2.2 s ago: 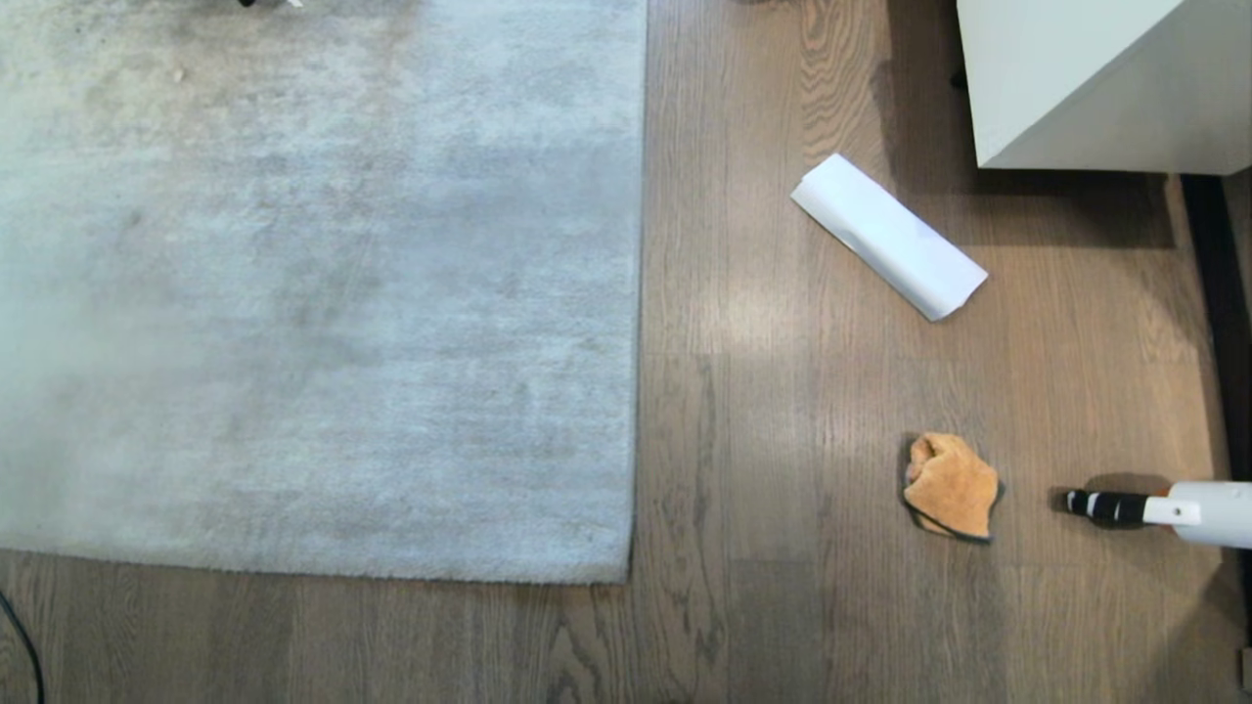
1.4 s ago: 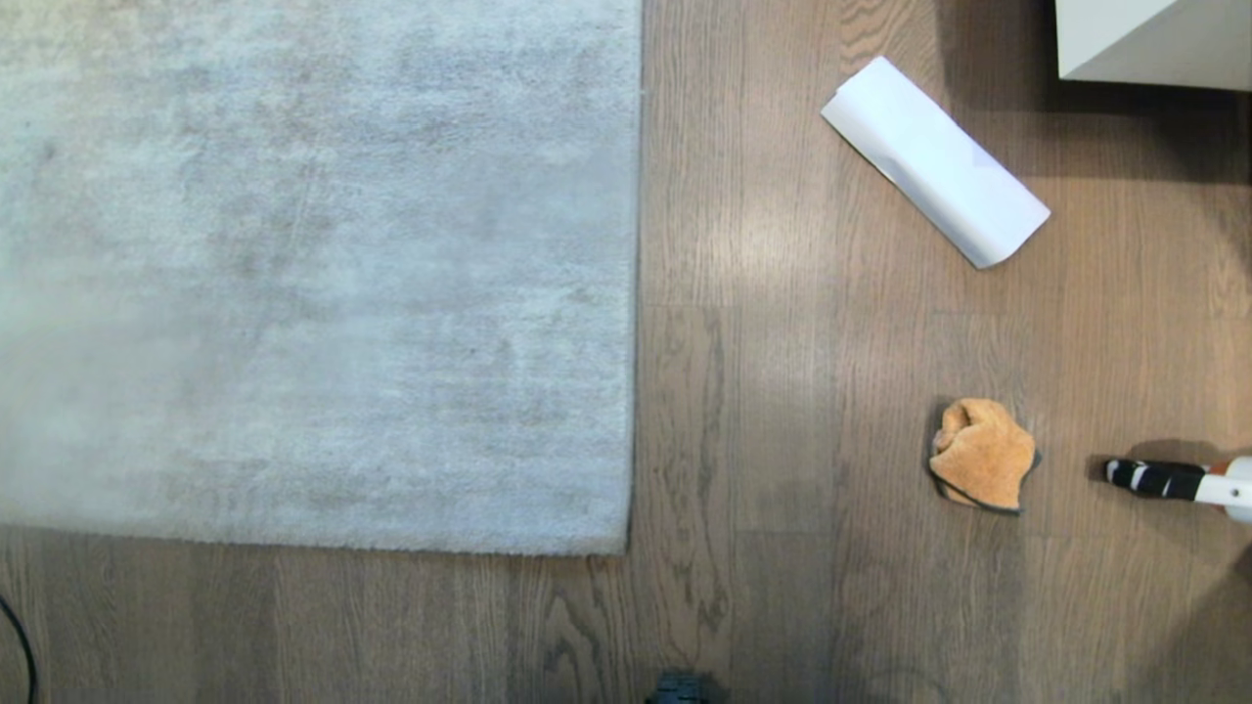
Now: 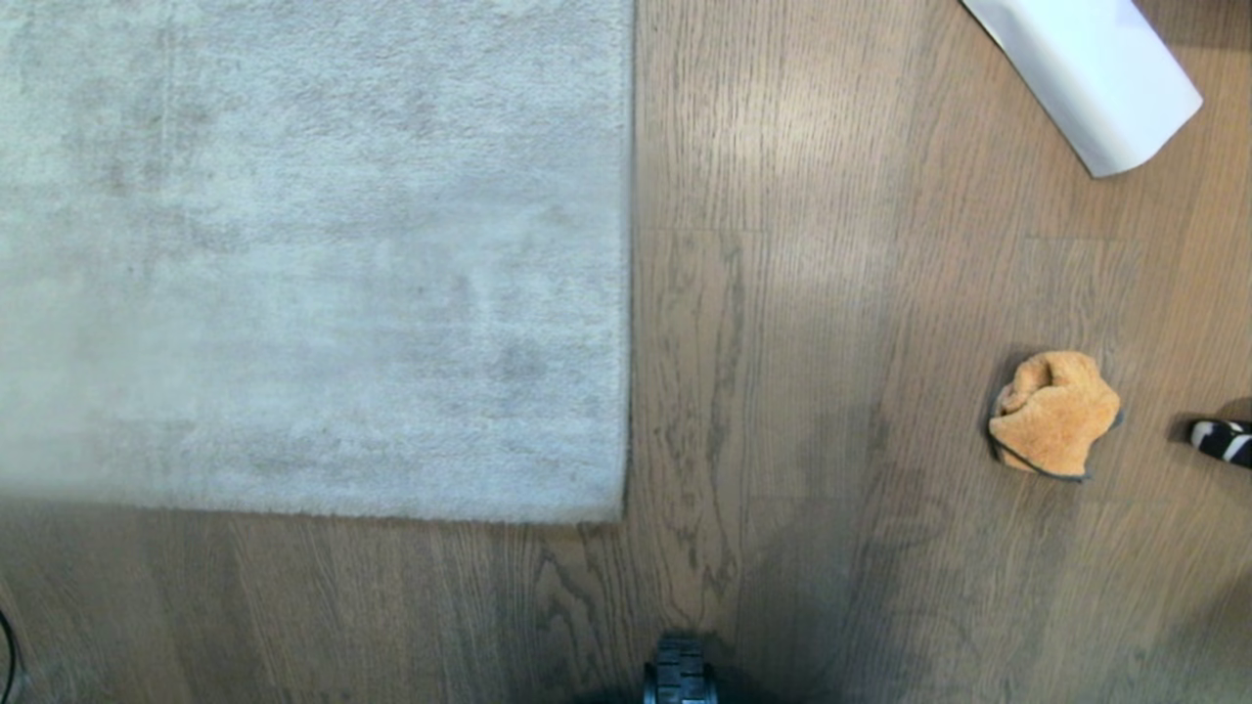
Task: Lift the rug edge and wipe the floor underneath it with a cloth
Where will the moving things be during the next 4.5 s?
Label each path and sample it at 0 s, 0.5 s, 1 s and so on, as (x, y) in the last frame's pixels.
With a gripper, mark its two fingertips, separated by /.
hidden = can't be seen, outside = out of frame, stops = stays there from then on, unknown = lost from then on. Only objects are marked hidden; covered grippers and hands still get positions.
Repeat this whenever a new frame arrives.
robot's left gripper: outside outside outside outside outside outside outside outside (188, 641)/(191, 642) (315, 593)/(317, 593)

